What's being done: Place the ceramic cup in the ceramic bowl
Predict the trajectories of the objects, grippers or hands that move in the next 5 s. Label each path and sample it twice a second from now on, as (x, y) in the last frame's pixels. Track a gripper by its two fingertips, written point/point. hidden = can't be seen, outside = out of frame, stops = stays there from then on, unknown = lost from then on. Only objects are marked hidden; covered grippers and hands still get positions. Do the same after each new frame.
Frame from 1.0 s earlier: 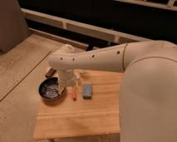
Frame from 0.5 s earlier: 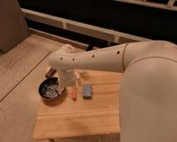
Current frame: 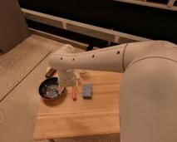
robot's right gripper: (61, 93)/(79, 91) (61, 93)/(79, 91) (62, 93)/(79, 91) (65, 82)/(81, 76) (64, 74)/(79, 67) (68, 73)/(81, 64) (67, 69)/(79, 60) (73, 68)/(83, 59) (76, 70)/(84, 62) (77, 71)/(85, 63) (77, 75)/(84, 70)

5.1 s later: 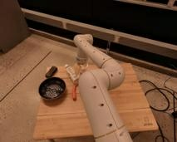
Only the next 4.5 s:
white ceramic cup: (83, 67) (84, 66) (76, 63) (68, 59) (60, 64) (57, 75) (56, 80) (55, 84) (54, 85) (52, 85)
robot's right gripper: (77, 75)/(83, 71) (81, 71)/(82, 71) (74, 59)/(75, 58) (61, 58)/(62, 58) (55, 70)/(56, 69) (48, 83)/(49, 82) (49, 85)/(49, 84) (51, 89)/(53, 86) (48, 90)/(54, 80) (46, 91)/(54, 79)

